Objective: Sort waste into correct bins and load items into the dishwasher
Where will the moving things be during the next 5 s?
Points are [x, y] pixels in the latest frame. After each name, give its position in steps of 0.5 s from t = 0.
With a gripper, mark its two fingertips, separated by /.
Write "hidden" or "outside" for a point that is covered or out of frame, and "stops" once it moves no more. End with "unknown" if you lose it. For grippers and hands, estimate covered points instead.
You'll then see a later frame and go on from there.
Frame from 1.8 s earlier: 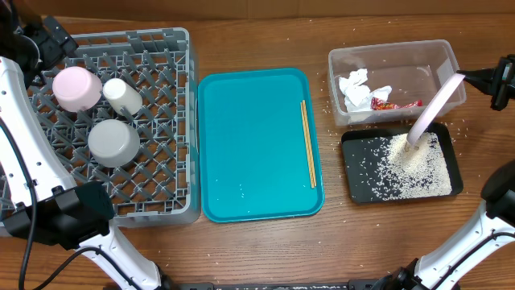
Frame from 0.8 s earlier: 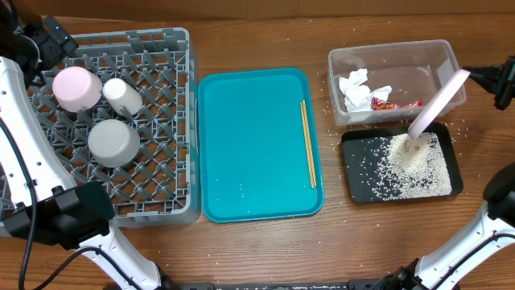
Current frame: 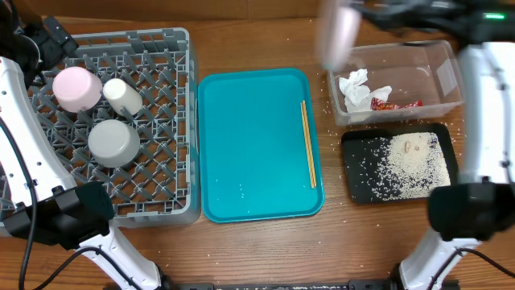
pink plate: [338, 31] [193, 40] [183, 57] [174, 74] stops
wooden chopstick: [307, 145] [307, 145] [307, 145] [307, 145] [307, 145] [307, 145] [307, 145] [307, 145] [306, 145] [301, 144] [266, 105]
robot's right gripper: [326, 4]/[326, 4] [195, 32]/[195, 32] [169, 43]/[169, 43] [159, 38]/[174, 53] [228, 26]/[252, 49] [302, 79]/[315, 82] [305, 126]/[315, 126] [299, 133]/[307, 133] [300, 142]/[308, 141] [303, 144]/[303, 144] [262, 90]/[262, 90]

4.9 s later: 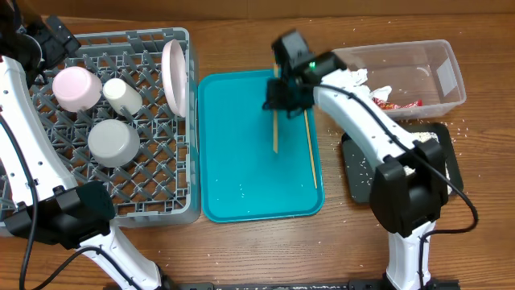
wooden chopstick: [275, 106] [230, 104] [185, 102] [169, 114] [172, 136] [175, 153] stops
wooden chopstick: [310, 145] [310, 145] [310, 145] [310, 145] [310, 145] [310, 145] [310, 145] [310, 145] [306, 140] [298, 127] [290, 113]
robot's right gripper: [276, 103]/[276, 103] [203, 107]/[203, 107] [168, 112]/[168, 112] [163, 109]/[164, 109] [153, 119]/[174, 117] [270, 59]/[312, 69] [302, 102]/[326, 109] [294, 125]/[314, 130] [292, 134]/[312, 136] [295, 137]/[310, 138] [301, 130]/[302, 130]

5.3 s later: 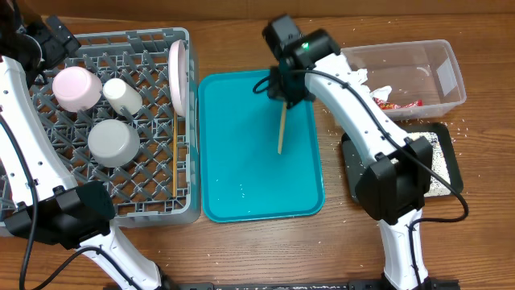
wooden chopstick: [285, 106] [192, 108] [159, 117] [169, 136] [175, 151] stops
robot's right gripper: [283, 93]/[283, 93] [181, 81]/[182, 80] [160, 99]/[161, 99] [151, 100]/[167, 101] [170, 83]/[193, 85] [322, 9]/[368, 35] [374, 61]/[423, 84] [363, 68]/[415, 82] [403, 67]/[459, 84] [412, 100]/[459, 119] [387, 152]/[425, 160]

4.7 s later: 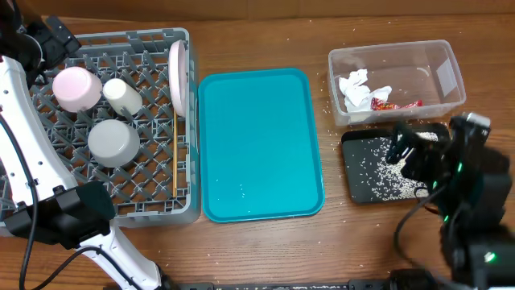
robot's left gripper: [38, 77]/[73, 46] [37, 77]/[73, 46] [37, 77]/[73, 46] [37, 77]/[73, 46] [37, 77]/[73, 46] [39, 79]/[74, 48] [69, 76]/[109, 52] [125, 73]/[167, 68] [141, 120]/[180, 117] [145, 154]/[184, 152] [144, 170]/[184, 168]
robot's right gripper: [395, 128]/[437, 142] [385, 154]/[422, 160] [383, 158]/[419, 161] [383, 160]/[423, 164] stops

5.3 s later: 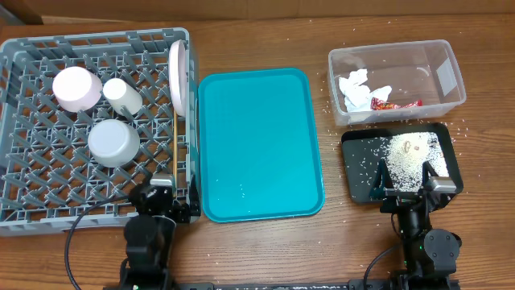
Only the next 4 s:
robot's left gripper: [153, 176]/[193, 178] [148, 173]/[190, 174] [141, 171]/[185, 171] [137, 172]/[181, 171] stops

